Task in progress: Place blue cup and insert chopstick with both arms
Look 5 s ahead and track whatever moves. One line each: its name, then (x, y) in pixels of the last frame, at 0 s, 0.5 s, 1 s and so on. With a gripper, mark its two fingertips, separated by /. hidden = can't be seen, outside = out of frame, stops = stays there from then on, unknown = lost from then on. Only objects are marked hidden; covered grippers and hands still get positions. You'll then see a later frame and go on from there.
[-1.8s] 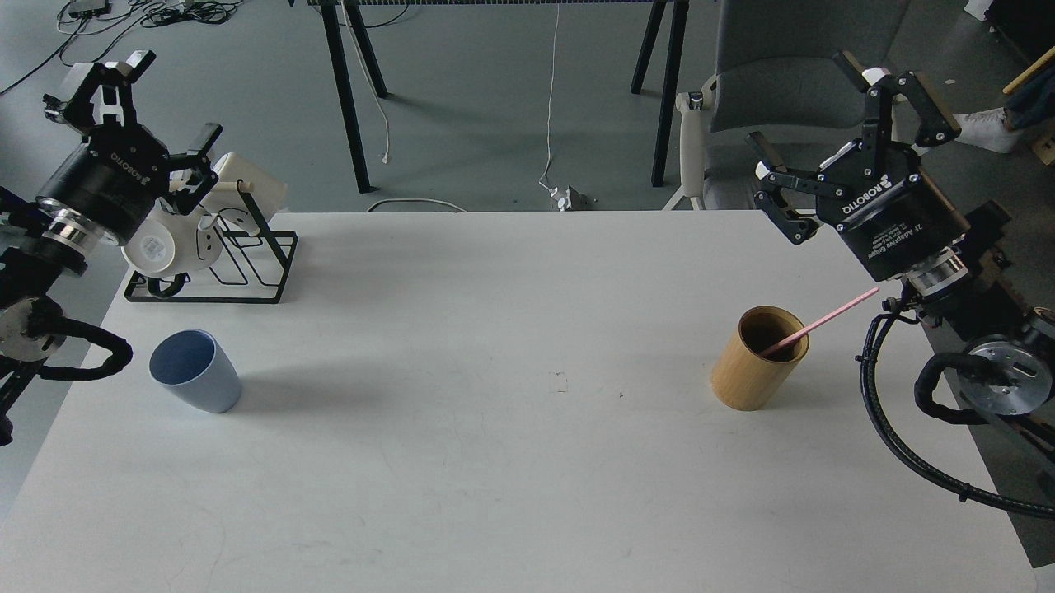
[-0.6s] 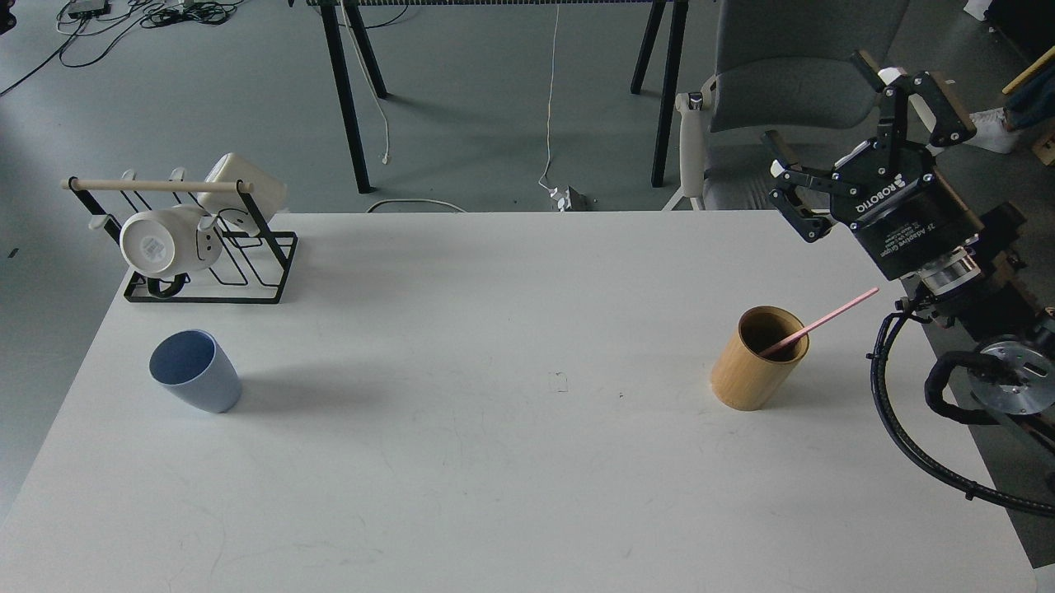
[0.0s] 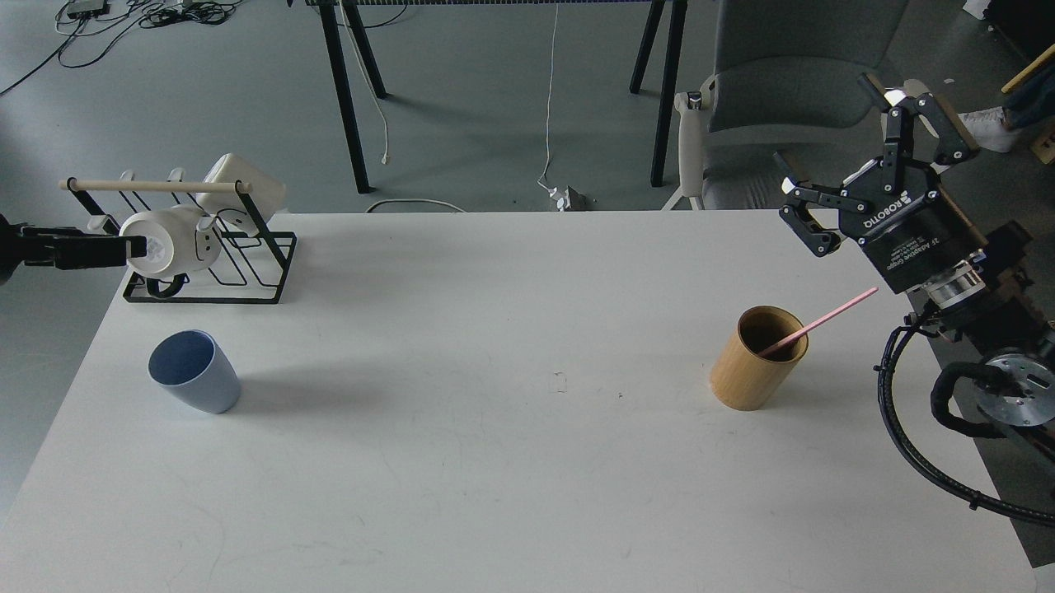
blue cup: (196, 371) (196, 371) (196, 371) (196, 371) (196, 371) (205, 362) (331, 315) (439, 329) (513, 355) (526, 361) (529, 362)
robot's left gripper: (130, 247)/(63, 237) (152, 331)/(88, 323) (175, 341)/(125, 336) (169, 349)/(137, 346) (159, 358)/(148, 357) (160, 350)/(157, 350) (247, 305)/(246, 305) (465, 301)/(464, 300) (484, 324)/(483, 323) (509, 330)/(508, 329) (513, 330)/(506, 324)
robot's right gripper: (867, 74)/(787, 144) (865, 86)/(787, 155) (867, 92)/(790, 160) (867, 110)/(792, 176) (867, 111)/(793, 177) (869, 114)/(795, 180) (900, 97)/(822, 162) (983, 36)/(900, 101) (986, 40)/(904, 105) stops

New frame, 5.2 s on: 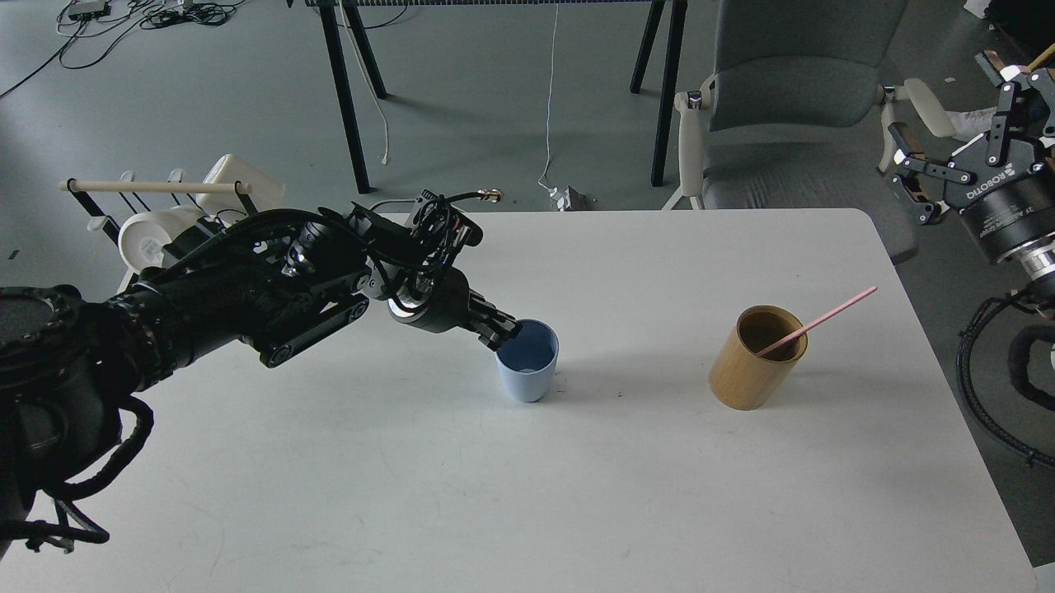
pink chopstick: (803, 329) (803, 329) (803, 329) (803, 329) (803, 329) (803, 329) (803, 329) (803, 323) (830, 251) (816, 129) (625, 191)
robot's left gripper: (513, 329)/(503, 320) (515, 328)/(494, 310) (540, 223)/(502, 237) (532, 85)/(534, 144) (532, 107)/(535, 165) (528, 121)/(532, 178) (524, 127)/(528, 184) (521, 134)/(526, 190) (524, 138)/(529, 194) (508, 147)/(512, 202) (474, 172)/(479, 225)
robot's right gripper: (987, 52)/(907, 117) (987, 52)/(907, 117) (1021, 32)/(962, 103) (970, 190)/(997, 219) (870, 265)/(900, 284) (823, 280)/(838, 288) (831, 282)/(836, 285) (842, 271)/(842, 271) (922, 204)/(922, 204) (927, 36)/(927, 36) (624, 132)/(624, 132)

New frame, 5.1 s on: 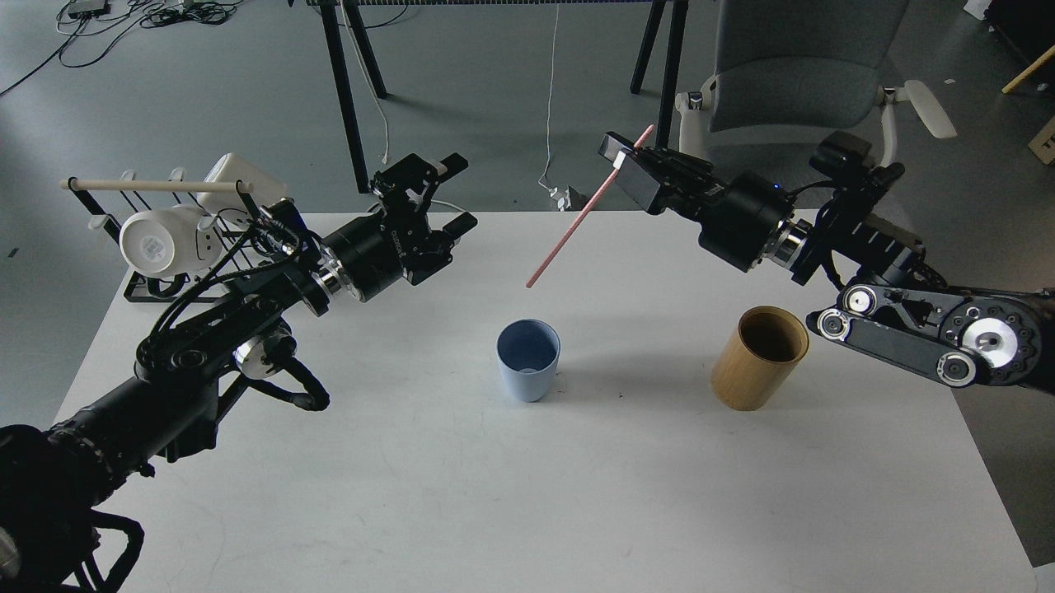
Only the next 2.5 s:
pink chopstick: (590, 206) (541, 245) (536, 272) (532, 295) (544, 318) (544, 318)
robot's left gripper: (470, 173)/(475, 226) (463, 180)/(468, 233) (458, 184)/(463, 237) (457, 185)/(462, 237) (456, 184)/(461, 237) (413, 121)/(434, 180)
robot's right gripper: (600, 139)/(600, 139) (535, 185)/(535, 185) (522, 215)/(522, 215) (505, 246)/(531, 221) (513, 205)/(552, 180) outside/(745, 45)

